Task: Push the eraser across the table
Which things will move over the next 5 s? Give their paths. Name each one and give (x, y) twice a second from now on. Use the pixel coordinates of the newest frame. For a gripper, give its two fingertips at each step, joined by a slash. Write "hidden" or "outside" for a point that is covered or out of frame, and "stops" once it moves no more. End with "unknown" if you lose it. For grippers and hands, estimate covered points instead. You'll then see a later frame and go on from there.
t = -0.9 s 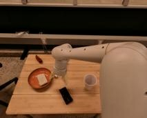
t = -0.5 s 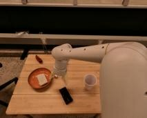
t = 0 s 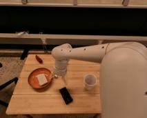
robot's right gripper: (66, 85)/(50, 80) (66, 85)/(50, 80) (66, 85)/(50, 80) (66, 85)/(50, 80) (66, 85)/(51, 80) (67, 86)/(53, 80) (69, 88)/(55, 82) (69, 88)/(56, 82) (68, 86)/(55, 79) (67, 86)/(55, 78) (65, 85)/(54, 78)

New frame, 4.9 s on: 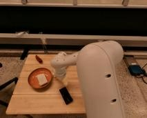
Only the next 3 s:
black rectangular eraser: (66, 96) (66, 96) (67, 96) (67, 97) (69, 99) (72, 103) (75, 106)
robot's right gripper: (65, 85)/(54, 78) (63, 85)/(52, 78) (63, 87)/(51, 79) (62, 89)/(50, 82) (63, 93)/(51, 85) (66, 96)/(54, 88) (69, 99)/(57, 90)

